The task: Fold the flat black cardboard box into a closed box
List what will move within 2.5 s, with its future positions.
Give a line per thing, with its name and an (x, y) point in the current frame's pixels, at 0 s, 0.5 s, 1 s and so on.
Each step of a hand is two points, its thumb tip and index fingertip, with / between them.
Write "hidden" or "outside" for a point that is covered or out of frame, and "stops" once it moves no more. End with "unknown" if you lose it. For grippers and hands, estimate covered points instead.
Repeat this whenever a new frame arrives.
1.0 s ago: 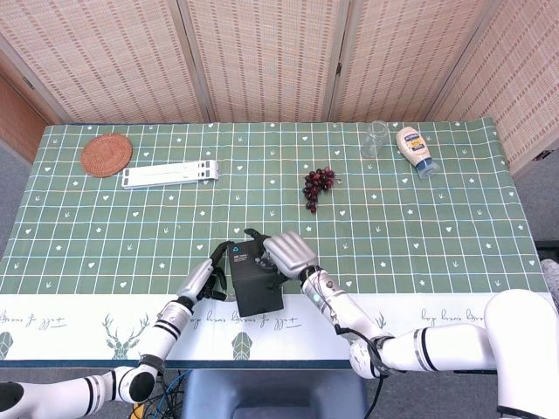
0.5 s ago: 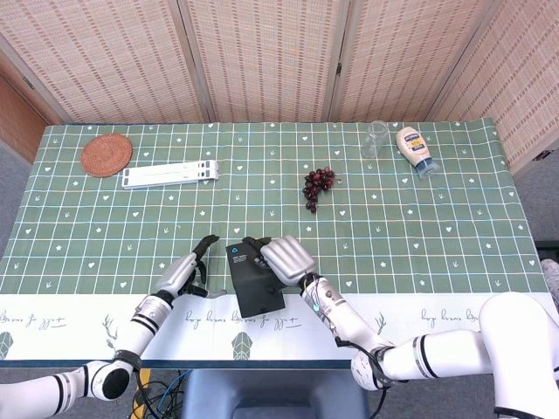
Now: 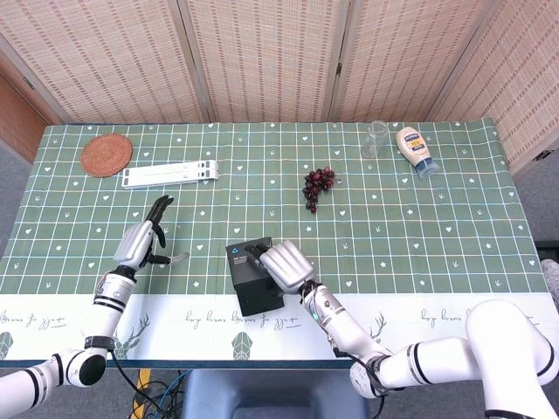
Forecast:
left hand: (188, 256)/(173, 199) (178, 243)/(155, 185) (176, 241)/(152, 181) (176, 246)/(154, 184) (141, 260)/(125, 198) (96, 285)/(76, 224)
right hand: (273, 293)/(245, 248) (272, 288)/(249, 251) (270, 284)/(250, 254) (273, 285)/(252, 254) (347, 278)/(330, 237) (433, 289)/(429, 244)

